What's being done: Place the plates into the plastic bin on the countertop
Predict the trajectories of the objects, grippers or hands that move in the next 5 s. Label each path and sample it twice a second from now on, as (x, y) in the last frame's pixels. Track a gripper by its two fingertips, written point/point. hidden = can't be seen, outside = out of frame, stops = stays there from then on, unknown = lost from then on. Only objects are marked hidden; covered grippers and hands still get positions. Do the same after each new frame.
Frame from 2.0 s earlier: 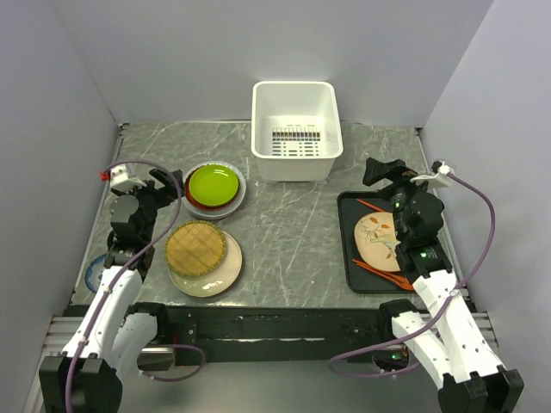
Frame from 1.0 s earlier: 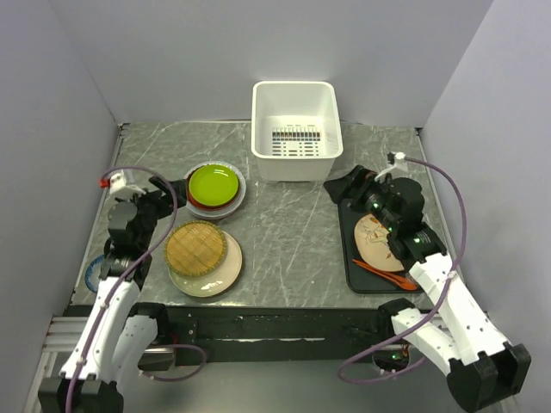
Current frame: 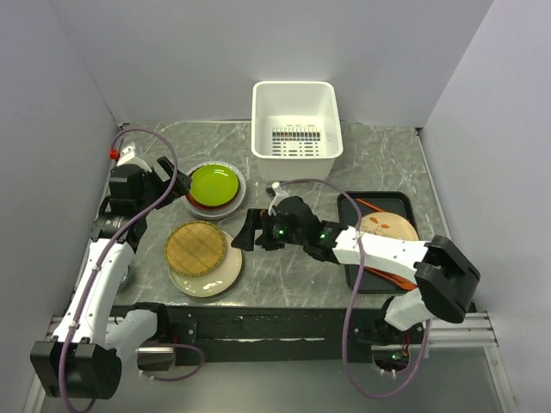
woven bamboo plate: (195, 248) (195, 248) (195, 248) (195, 248) (195, 248) (195, 248) (194, 248) (191, 251) (197, 250) (201, 252) (212, 241)
robot's left gripper: (164, 192)/(189, 178) (161, 193)/(187, 180) (161, 196)/(187, 182) (161, 197)/(187, 183) (165, 199)/(190, 185) (165, 201)/(191, 187) (165, 201)/(190, 187) (161, 205)/(187, 190) (155, 204)/(181, 189) (157, 203)/(183, 188) (168, 196)/(192, 182)
robot's right gripper: (233, 243)/(254, 242) (223, 253)/(241, 253) (216, 256)/(233, 255) (214, 257)/(229, 260) (215, 256)/(230, 260) (210, 252)/(223, 256) (212, 253)/(219, 255) (214, 256)/(214, 256) (219, 253)/(219, 253) (222, 253)/(222, 253) (235, 245)/(235, 245)

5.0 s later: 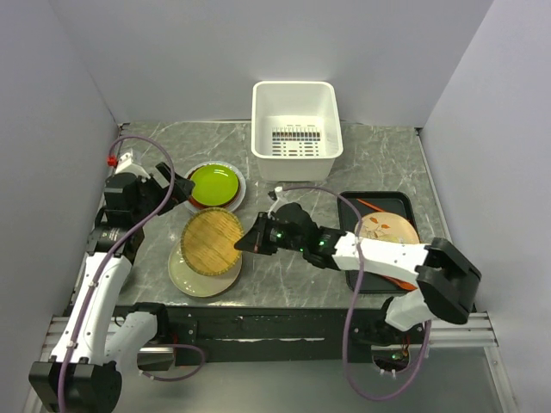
woven bamboo plate: (213, 241) (246, 231) (262, 230) (269, 206) (269, 173) (275, 135) (282, 97) (282, 91) (285, 103) (287, 111) (288, 123)
robot's left gripper: (169, 196)/(192, 182) (184, 193)/(204, 180) (186, 195)/(206, 182) (184, 196)/(204, 183) (183, 200)/(204, 186) (187, 208)/(207, 195) (188, 208)/(209, 195) (190, 210)/(210, 197) stops
robot's right gripper: (237, 245)/(237, 245) (270, 239)/(270, 239) (284, 239)/(284, 239) (290, 215)/(290, 215) (285, 180)/(285, 180) (284, 144)/(284, 144) (299, 109)/(299, 109) (298, 103)/(298, 103) (300, 117)/(300, 117) (302, 119)/(302, 119) (302, 134)/(302, 134)

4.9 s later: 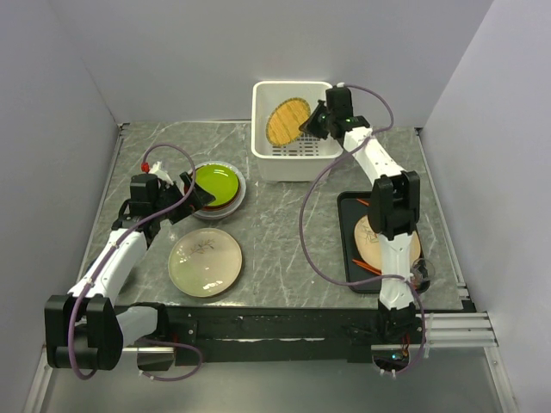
woven bamboo plate: (288, 121) (288, 129) (288, 133) (288, 138) (288, 143) stops
robot's left gripper: (193, 209)/(214, 197) (194, 209)/(214, 197) (194, 209)/(214, 196) (194, 208)/(214, 196) (194, 209)/(214, 197) (194, 208)/(213, 196) (195, 208)/(214, 195) (200, 200)/(217, 188) (201, 201)/(218, 190) (197, 207)/(215, 194) (192, 211)/(211, 198)
robot's right gripper: (302, 129)/(302, 129) (301, 136)/(301, 136) (301, 137)/(302, 138) (299, 139)/(305, 143) (296, 136)/(310, 144) (297, 111)/(313, 120) (303, 109)/(320, 116) (310, 154)/(328, 159) (302, 196)/(319, 198) (279, 221)/(297, 221) (259, 244)/(277, 243)

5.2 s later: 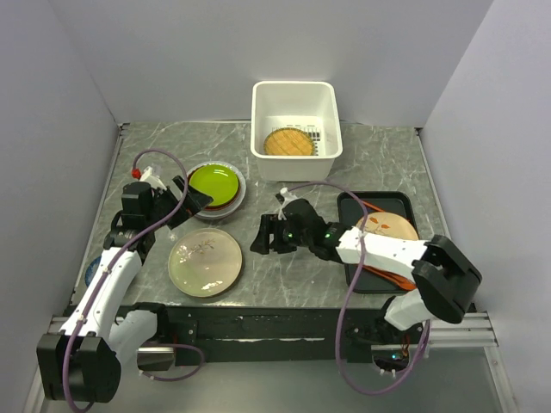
cream and green plate with twig motif: (205, 262) (205, 262) (205, 262) (205, 262) (203, 262) (205, 262) (208, 262) (208, 262) (208, 263) (208, 265) (217, 263)
robot's left gripper: (192, 212)/(211, 198) (192, 211)/(211, 198) (192, 211)/(211, 198) (192, 211)/(211, 198) (192, 211)/(211, 198) (192, 213)/(212, 200) (193, 232)/(212, 218) (194, 245)/(214, 229) stops
robot's right gripper: (251, 248)/(269, 246) (238, 254)/(251, 253) (237, 256)/(246, 255) (238, 258)/(243, 258) (238, 258)/(239, 258) (242, 254)/(242, 254) (247, 245)/(247, 245) (240, 252)/(250, 250) (239, 259)/(248, 258) (243, 254)/(243, 254) (253, 245)/(253, 245)

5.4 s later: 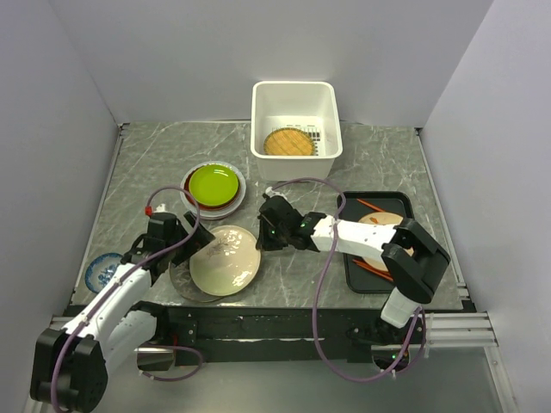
cream and green plate with twig motif: (225, 261) (226, 261) (226, 261) (226, 261) (226, 260) (227, 259) (230, 260) (237, 259) (251, 255) (268, 248) (271, 242)
robot's left gripper: (191, 252)/(213, 236) (189, 259)/(211, 242) (191, 258)/(212, 241) (192, 258)/(214, 240) (193, 258)/(214, 241) (192, 258)/(214, 241) (187, 247)/(207, 231) (185, 243)/(205, 227) (190, 239)/(210, 223) (190, 237)/(211, 222) (186, 240)/(207, 224)
robot's right gripper: (259, 246)/(259, 246) (258, 247)/(259, 246) (256, 253)/(269, 254) (257, 258)/(269, 262) (250, 265)/(252, 268) (250, 264)/(251, 265) (252, 263)/(253, 264) (259, 263)/(260, 265) (273, 258)/(274, 259) (289, 256)/(291, 257) (294, 251)/(296, 252)

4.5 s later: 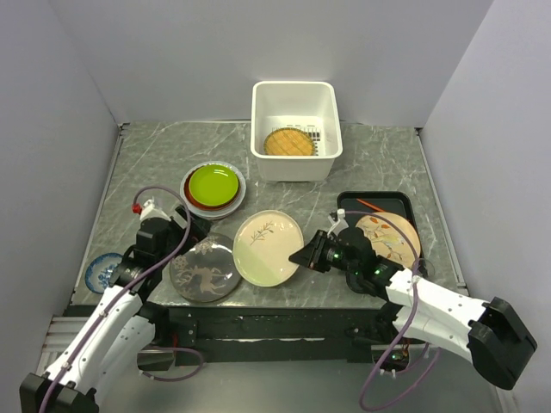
cream and green plate with twig motif: (268, 248) (271, 241) (267, 218) (264, 192) (266, 160) (278, 126) (288, 107) (295, 96) (295, 109) (290, 124) (288, 130)
robot's left gripper: (190, 237)/(210, 221) (186, 240)/(207, 224) (187, 244)/(208, 227) (188, 243)/(210, 227) (191, 244)/(213, 228) (194, 246)/(216, 231) (194, 246)/(216, 232) (193, 246)/(215, 231) stops
robot's right gripper: (290, 257)/(292, 257) (294, 250)/(296, 251) (292, 218)/(294, 219) (287, 200)/(289, 201) (288, 170)/(290, 172) (299, 135)/(301, 137) (310, 114)/(311, 116) (312, 108)/(314, 109) (311, 119)/(313, 121) (303, 134)/(305, 135) (303, 134)/(305, 136)

